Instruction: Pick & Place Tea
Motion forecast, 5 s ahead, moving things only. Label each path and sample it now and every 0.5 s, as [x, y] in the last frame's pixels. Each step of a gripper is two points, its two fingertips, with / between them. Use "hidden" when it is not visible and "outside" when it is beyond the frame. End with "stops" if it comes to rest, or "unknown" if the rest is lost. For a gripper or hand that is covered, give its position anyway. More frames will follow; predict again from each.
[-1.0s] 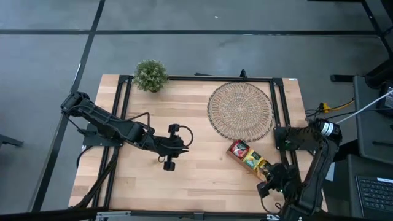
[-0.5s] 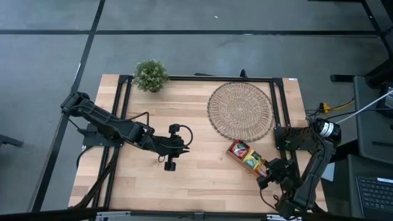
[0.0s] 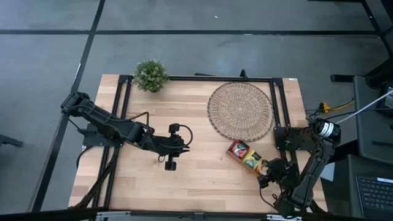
robot's left gripper: [189, 148]/[189, 150] [189, 146]/[189, 148] [189, 146]/[189, 148] [189, 146]/[189, 148] [189, 146]/[189, 148] [190, 146]/[190, 148] [184, 162]/[184, 164] [168, 156]/[167, 158] [156, 148]/[155, 149] [150, 144]/[149, 146] [147, 142]/[146, 143]
robot's right gripper: [268, 165]/[269, 164] [269, 166]/[276, 164] [266, 173]/[266, 173] [267, 174]/[267, 174] [270, 175]/[270, 175] [252, 173]/[252, 173] [230, 174]/[230, 173] [233, 169]/[234, 168] [225, 176]/[225, 176] [235, 169]/[235, 169] [234, 163]/[234, 163]

